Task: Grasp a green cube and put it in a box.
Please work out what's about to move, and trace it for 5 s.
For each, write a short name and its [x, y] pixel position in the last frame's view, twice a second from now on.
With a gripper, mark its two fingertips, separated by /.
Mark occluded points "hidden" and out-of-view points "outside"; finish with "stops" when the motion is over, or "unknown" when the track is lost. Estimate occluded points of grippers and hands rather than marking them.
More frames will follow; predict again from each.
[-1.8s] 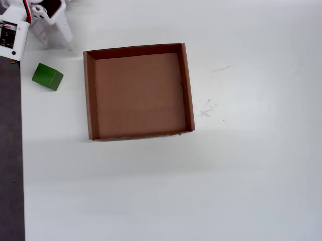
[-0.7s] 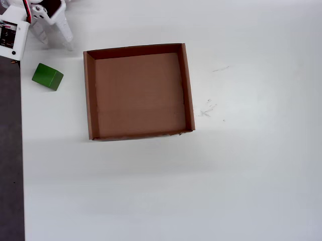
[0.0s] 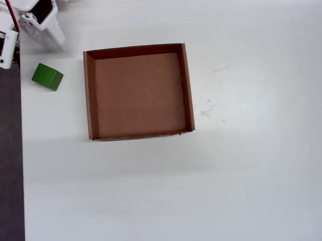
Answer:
gripper: [40, 41]/[50, 48] [24, 56]/[36, 66] [18, 68]/[33, 80] [24, 81]/[39, 92] [25, 88]/[41, 99] [32, 87]/[48, 97] [34, 86]/[47, 95] [38, 87]/[48, 94] [40, 86]/[46, 90] [40, 85]/[44, 88] [34, 89]/[39, 92]

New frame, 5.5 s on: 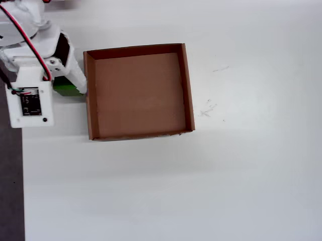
green cube: [68, 84] [99, 74] [117, 77] [118, 76] stops
gripper: [64, 97]/[71, 99] [101, 88]/[108, 87] [120, 93]/[127, 90] [130, 90]/[136, 88] [128, 86]/[133, 83] [128, 89]/[142, 82] [98, 94]/[116, 89] [35, 51]/[50, 58] [40, 38]/[54, 45] [46, 36]/[58, 44] [47, 36]/[59, 45]

